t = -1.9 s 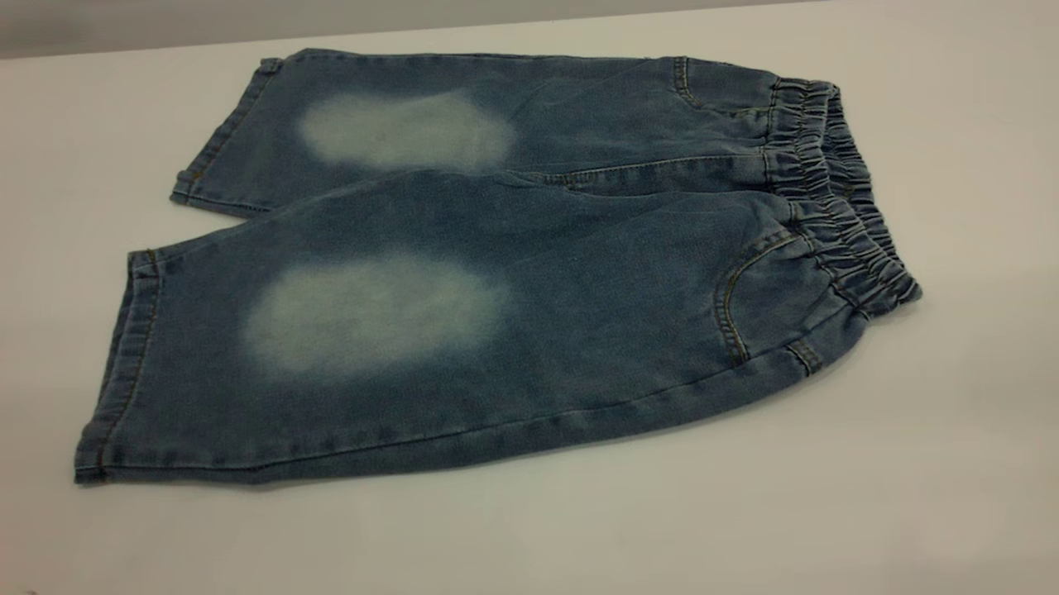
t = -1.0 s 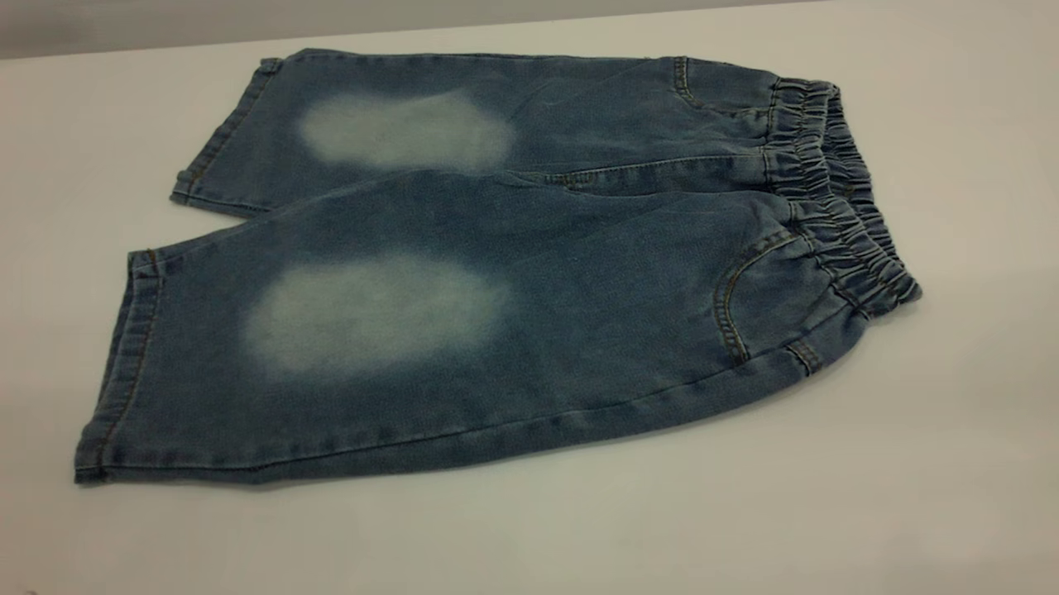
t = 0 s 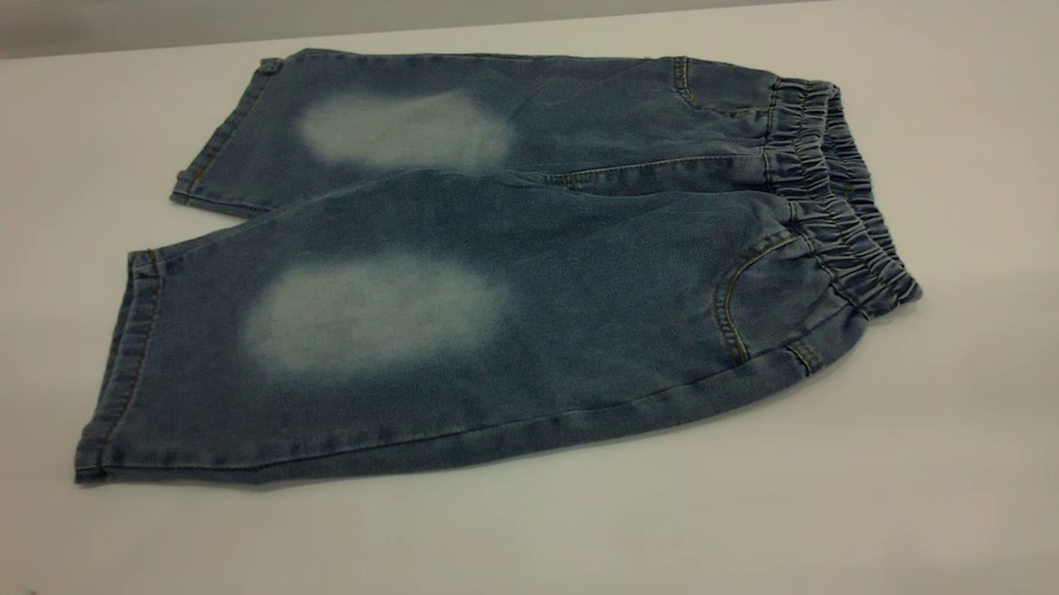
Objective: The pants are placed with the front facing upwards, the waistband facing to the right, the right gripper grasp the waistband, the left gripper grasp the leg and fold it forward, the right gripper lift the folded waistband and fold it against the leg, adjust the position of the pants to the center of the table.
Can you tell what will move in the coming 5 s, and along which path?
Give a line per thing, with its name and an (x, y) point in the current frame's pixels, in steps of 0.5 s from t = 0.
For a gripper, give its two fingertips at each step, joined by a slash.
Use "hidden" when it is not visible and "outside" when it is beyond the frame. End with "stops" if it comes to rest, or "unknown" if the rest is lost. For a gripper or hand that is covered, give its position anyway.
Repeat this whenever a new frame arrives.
right gripper: outside outside outside (850, 228)/(902, 288) (848, 296)/(913, 346) (850, 271)/(908, 317) (845, 256)/(900, 297) (866, 250)/(923, 285) (889, 226)/(949, 264) (893, 218)/(952, 259) (876, 228)/(928, 270)

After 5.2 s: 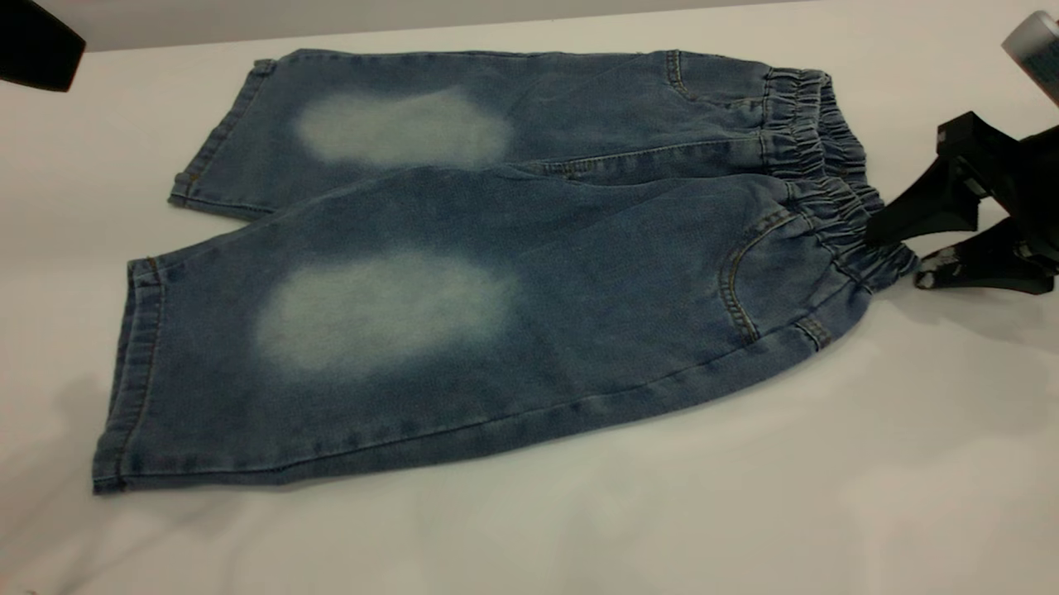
left gripper: outside outside outside outside outside outside outside (0, 374)/(7, 441) (58, 412)/(67, 483) (138, 421)/(143, 482) (155, 455)/(161, 473)
right gripper: (867, 233)/(917, 276) (844, 216)/(893, 258) (841, 213)/(890, 256) (843, 214)/(889, 257) (835, 218)/(875, 256) (830, 221)/(861, 251) (829, 220)/(855, 244) (828, 219)/(849, 237) (827, 218)/(847, 235) stops

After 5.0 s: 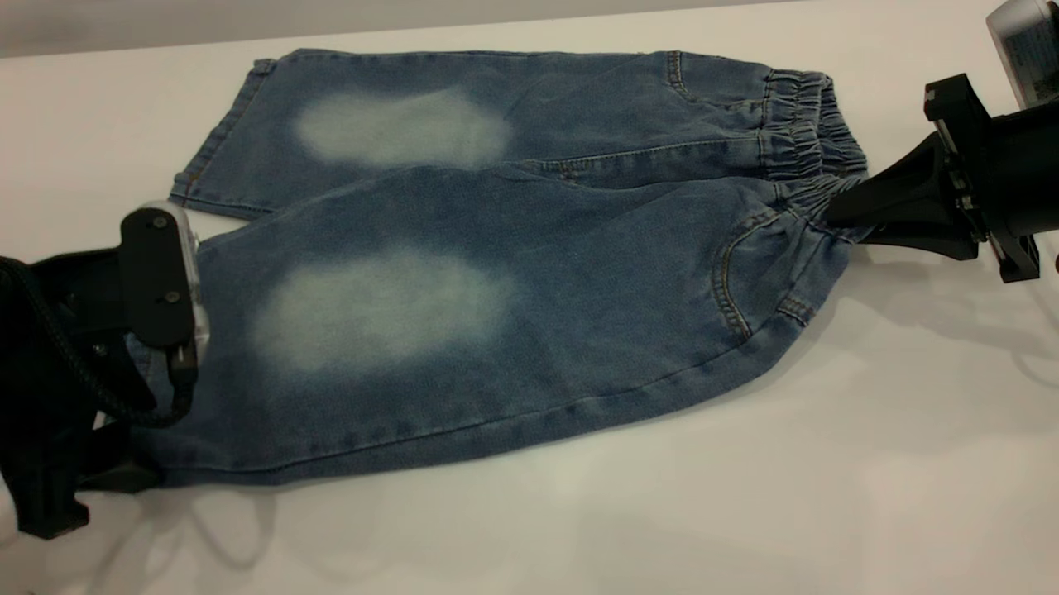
blue denim pants: (482, 253) (479, 246) (487, 248) (501, 264) (498, 244) (485, 188) (492, 149) (524, 141) (541, 151) (545, 162) (549, 172)
left gripper: (156, 459)/(162, 478) (147, 402)/(151, 418) (121, 323)/(124, 343) (66, 248)/(71, 276) (4, 187)/(9, 217) (22, 50)/(23, 65) (97, 2)/(95, 13) (189, 22)/(184, 36) (239, 48)/(229, 61) (268, 70)/(254, 82) (296, 92)/(278, 102)
right gripper: (826, 215)/(846, 231) (834, 183)/(852, 202) (848, 189)/(866, 211) (867, 231)/(884, 257) (876, 209)/(895, 237) (880, 139)/(898, 167) (884, 88)/(902, 115) (889, 99)/(904, 124) (888, 118)/(911, 156) (885, 121)/(919, 181) (882, 128)/(927, 208)

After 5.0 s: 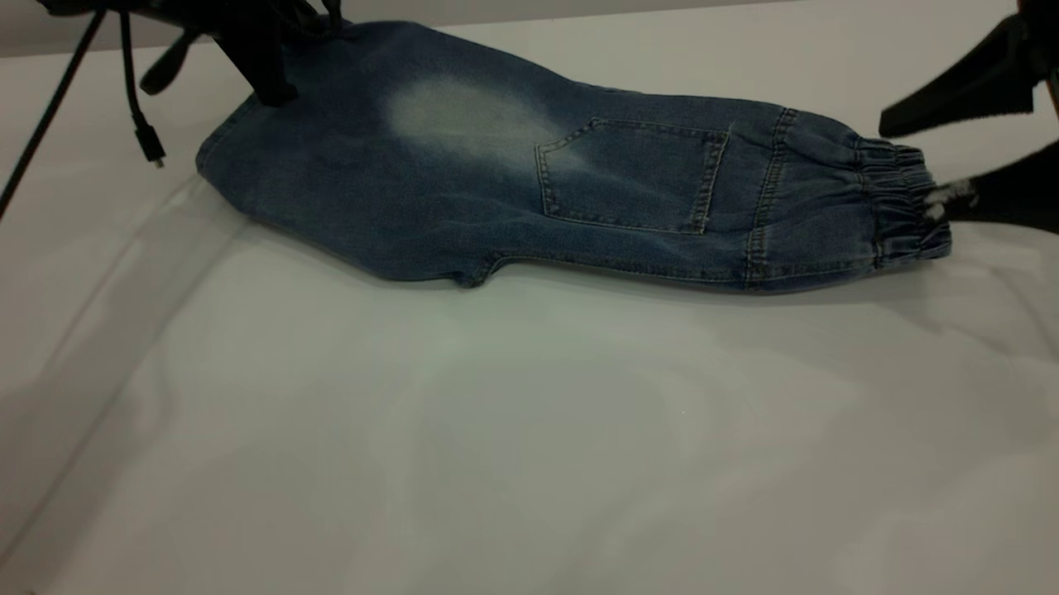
blue denim pants: (549, 172) (549, 172) (549, 174) (549, 175) (548, 172) (542, 166) (536, 160) (563, 162) (594, 177) (600, 180) (611, 190)
left gripper: (295, 91)/(276, 101) (314, 99)/(292, 110) (353, 49)/(315, 87) (377, 32)/(338, 72) (383, 66)/(359, 83) (415, 108)/(381, 132) (447, 150)/(403, 180) (507, 175)/(456, 213) (503, 175)/(460, 209) (461, 164)/(429, 194) (486, 131)/(454, 162)
right gripper: (882, 124)/(927, 203) (886, 169)/(934, 255) (857, 192)/(910, 274) (841, 198)/(892, 279) (838, 159)/(882, 231) (830, 100)/(866, 151) (823, 41)/(851, 72) (852, 0)/(874, 0) outside outside outside

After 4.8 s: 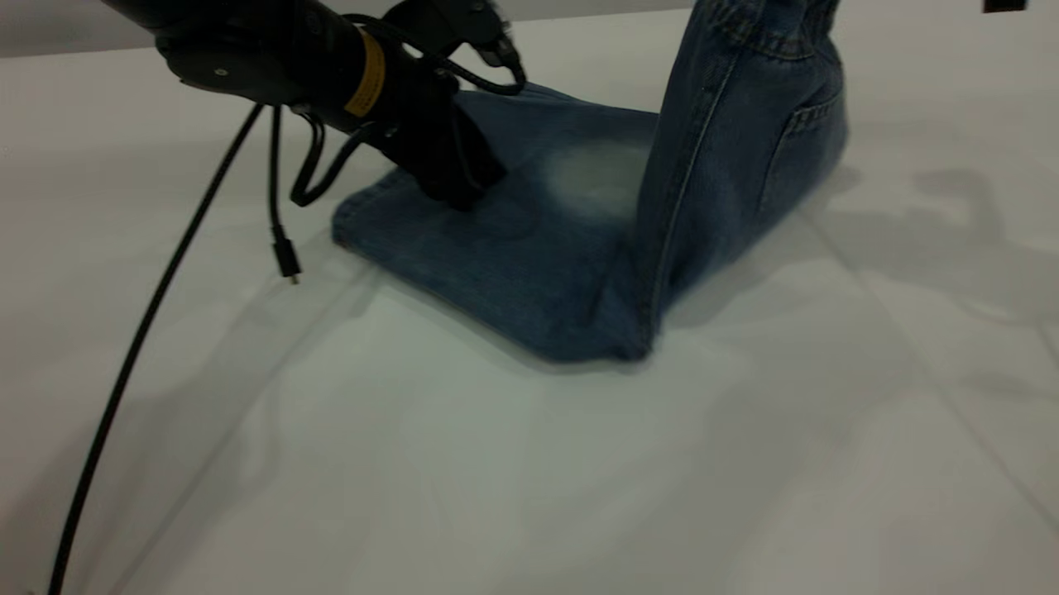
blue denim pants: (619, 188) (600, 193) (585, 196) (561, 194) (515, 217) (508, 222) (502, 228) (500, 230) (495, 241) (499, 255) (505, 263)
left gripper: (505, 174)/(467, 210) (459, 68)/(434, 90) (435, 13)/(417, 28) outside outside outside outside outside outside outside outside
right gripper: outside outside outside (502, 0)/(520, 10) (400, 55)/(420, 68) (358, 79)/(410, 97) (315, 104)/(399, 126) (314, 163)/(403, 181) (317, 247)/(404, 244) (337, 305)/(421, 289) (317, 234)/(405, 224)

